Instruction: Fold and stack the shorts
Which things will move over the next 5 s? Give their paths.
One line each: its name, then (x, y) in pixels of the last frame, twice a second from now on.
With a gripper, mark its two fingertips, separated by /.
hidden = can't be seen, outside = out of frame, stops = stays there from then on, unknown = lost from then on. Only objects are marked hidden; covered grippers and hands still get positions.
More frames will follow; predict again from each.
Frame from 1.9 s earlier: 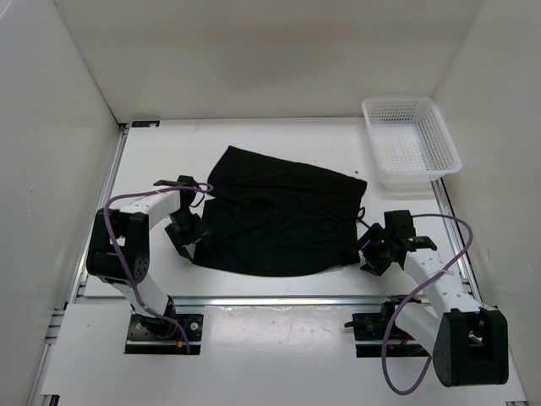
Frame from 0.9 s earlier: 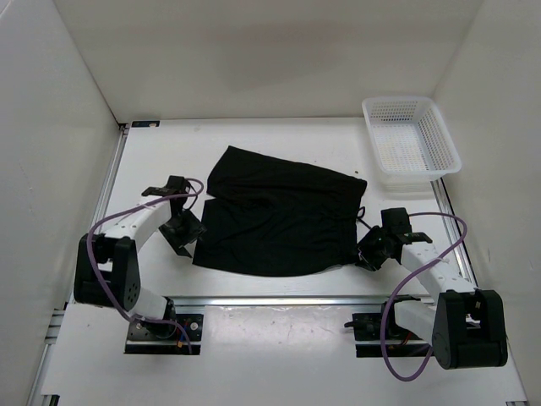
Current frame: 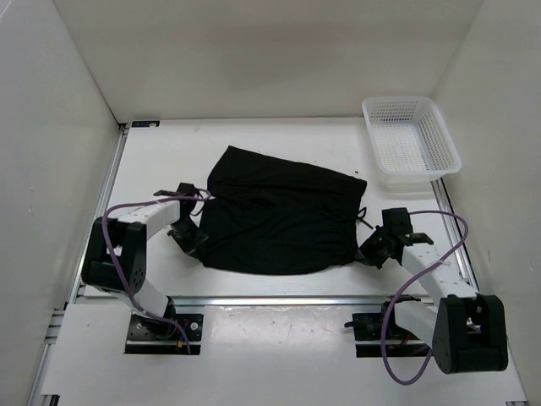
black shorts: (281, 216) (286, 221) (281, 200) (289, 194) (288, 194) (287, 195) (280, 202) (254, 217) (252, 217) (250, 217) (262, 217)
robot's left gripper: (202, 259)/(202, 259) (194, 253)/(194, 253) (205, 168)/(205, 168) (225, 144)/(234, 138) (206, 154)/(228, 144) (207, 185)/(229, 179) (212, 208)/(212, 208) (176, 222)/(180, 219) (157, 215)/(181, 201) (155, 216)/(179, 202) (159, 217)/(184, 205)
robot's right gripper: (354, 257)/(354, 257) (360, 272)/(360, 272) (369, 243)/(369, 243) (366, 194)/(376, 204) (366, 201)/(384, 218) (349, 212)/(369, 229) (357, 208)/(378, 224) (363, 211)/(363, 211) (320, 215)/(342, 225) (316, 218)/(328, 225) (332, 219)/(334, 220)

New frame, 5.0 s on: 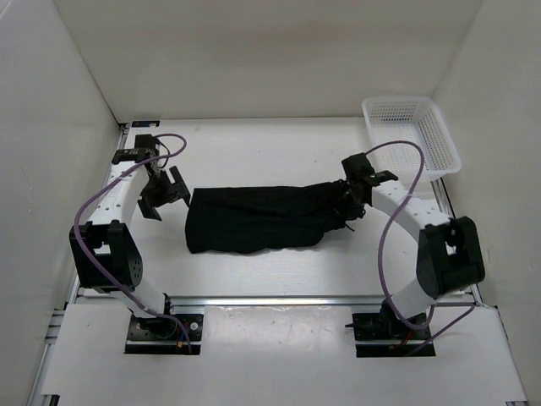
black shorts: (263, 217) (277, 214) (265, 217) (243, 218) (243, 219) (243, 220) (243, 220) (239, 218) (227, 219) (217, 219) (216, 218)
robot's left gripper: (162, 218)/(187, 205) (197, 221)/(197, 221) (204, 224)/(204, 224) (190, 220)/(191, 220) (197, 206)/(210, 201) (245, 184)/(269, 181) (253, 199)/(257, 199) (239, 192)/(239, 192) (187, 211)/(211, 201) (181, 225)/(205, 215) (196, 224)/(205, 219)
robot's right gripper: (337, 217)/(339, 218) (331, 190)/(334, 190) (282, 197)/(285, 197) (219, 206)/(245, 198) (277, 205)/(293, 206) (305, 204)/(323, 208) (336, 212)/(354, 219) (334, 215)/(352, 222) (333, 218)/(352, 225) stops

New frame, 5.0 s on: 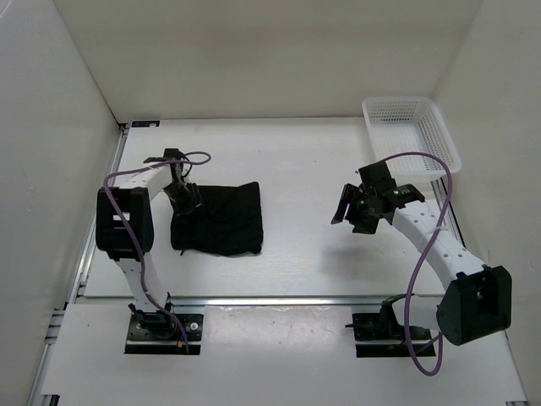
black shorts: (217, 219) (207, 212) (187, 205) (176, 207) (193, 213) (225, 224) (244, 229) (253, 231) (241, 229) (217, 230) (210, 233)
robot's left gripper: (195, 225)/(206, 219) (195, 206)/(195, 206) (164, 189)/(174, 186) (141, 207)/(163, 193) (139, 197)/(162, 181) (149, 202)/(173, 187) (202, 229)/(227, 220) (228, 238)/(245, 234) (230, 216)/(232, 216) (181, 239)/(201, 231) (154, 207)/(178, 189)
robot's right gripper: (333, 221)/(352, 229) (333, 222)/(352, 230) (332, 222)/(352, 230) (273, 222)/(295, 225) (201, 220)/(221, 220) (240, 232)/(240, 232) (284, 231)/(309, 235) (305, 221)/(332, 227) (316, 225)/(343, 231) (319, 231)/(346, 237) (332, 221)/(360, 229)

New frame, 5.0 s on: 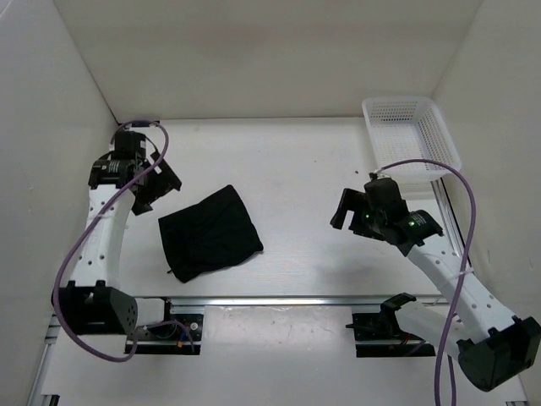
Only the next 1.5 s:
black shorts: (210, 233) (210, 233) (238, 224) (263, 222)
robot's left gripper: (154, 207)/(178, 189) (166, 253)/(183, 232) (205, 229)/(221, 217) (215, 197)/(239, 186)
robot's right gripper: (333, 221)/(360, 229) (339, 221)/(367, 229) (343, 224)/(371, 232) (349, 222)/(378, 231)

